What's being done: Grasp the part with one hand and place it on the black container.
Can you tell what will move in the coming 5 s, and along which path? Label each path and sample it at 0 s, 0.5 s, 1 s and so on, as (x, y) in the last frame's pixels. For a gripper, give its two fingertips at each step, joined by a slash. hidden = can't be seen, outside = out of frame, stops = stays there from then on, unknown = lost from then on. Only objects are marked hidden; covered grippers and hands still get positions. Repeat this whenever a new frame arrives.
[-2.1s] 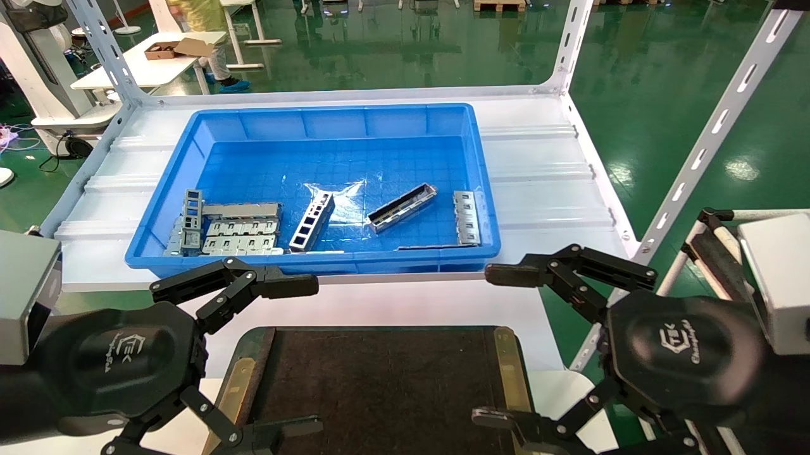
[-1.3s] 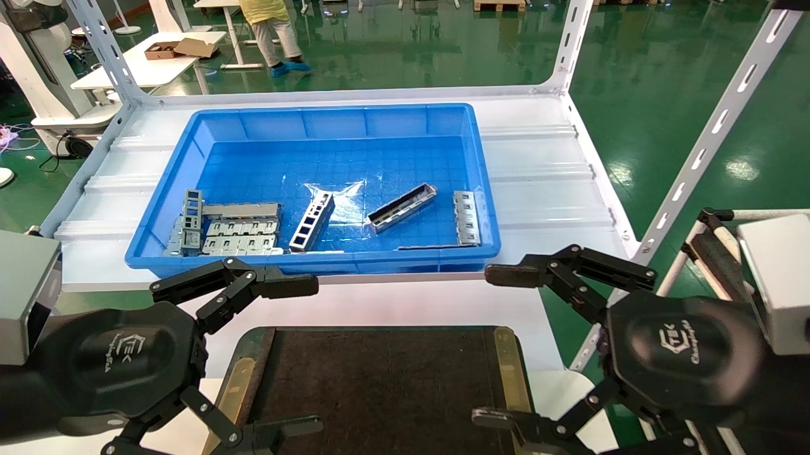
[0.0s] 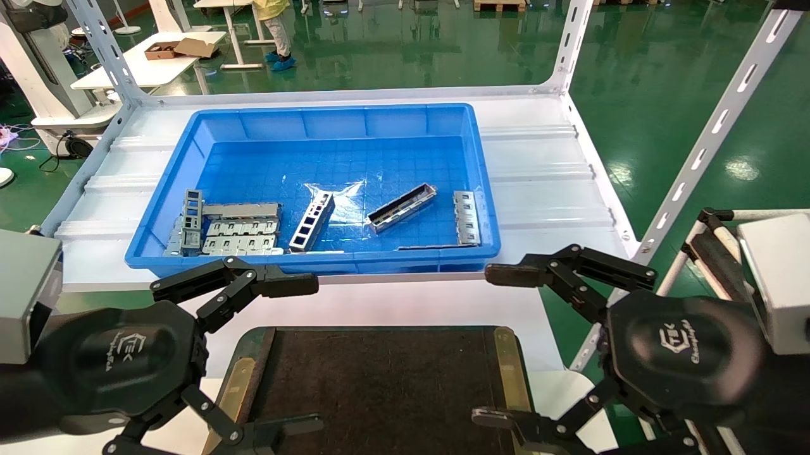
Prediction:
perforated metal bracket: (402, 207) (402, 207) (402, 207) (402, 207) (402, 207) (402, 207) (402, 206) (400, 204) (414, 202) (430, 199) (419, 253)
robot's left gripper: (278, 402)/(282, 290) (317, 312)/(303, 231) (360, 208)/(337, 153) (385, 185)/(359, 143) (390, 204)/(363, 166) (399, 214)/(373, 179) (398, 218)/(378, 192) (391, 212)/(382, 201) (391, 200)/(384, 192) (410, 186)/(403, 175) (391, 256)/(388, 242)
robot's right gripper: (491, 396)/(498, 288) (491, 396)/(498, 288) (491, 396)/(498, 288) (491, 396)/(498, 288) (491, 396)/(498, 288) (489, 393)/(496, 290) (480, 377)/(486, 300) (473, 352)/(476, 319) (472, 339)/(473, 332) stops

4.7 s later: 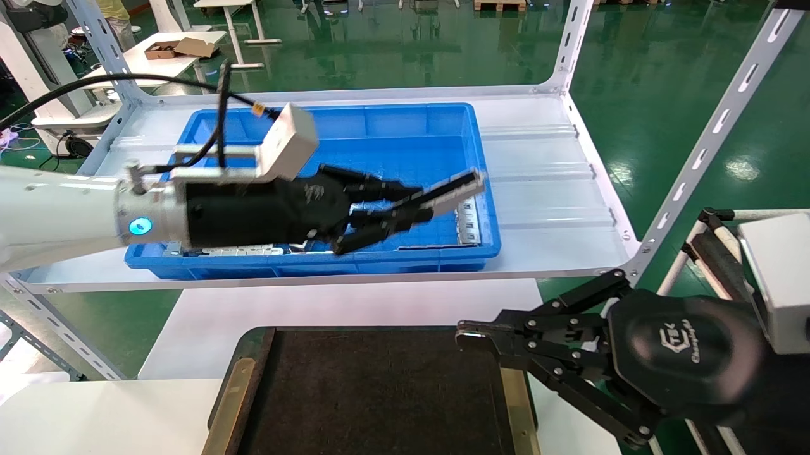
perforated metal bracket: (437, 198) (404, 301) (371, 403) (340, 383) (327, 374) (320, 366) (318, 368) (327, 374) (342, 378) (346, 382) (350, 385)
robot's left gripper: (405, 206)/(401, 193) (374, 316)/(372, 300) (349, 396)/(344, 384) (330, 384)/(322, 380) (316, 378)/(307, 377) (312, 368)/(304, 369) (310, 374)/(302, 375) (316, 380)/(308, 382) (332, 383)/(324, 385) (338, 387)/(328, 389) (341, 382)/(323, 382)

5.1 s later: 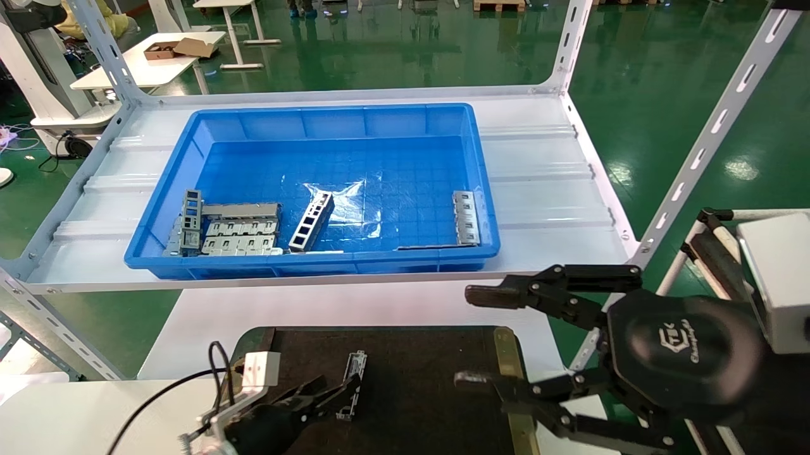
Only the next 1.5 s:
robot's left gripper: (340, 384)/(319, 383) (325, 409)/(297, 392) (295, 420)/(270, 387) unknown
robot's right gripper: (474, 358)/(478, 314) (483, 384)/(490, 296) (490, 395)/(497, 289) unknown

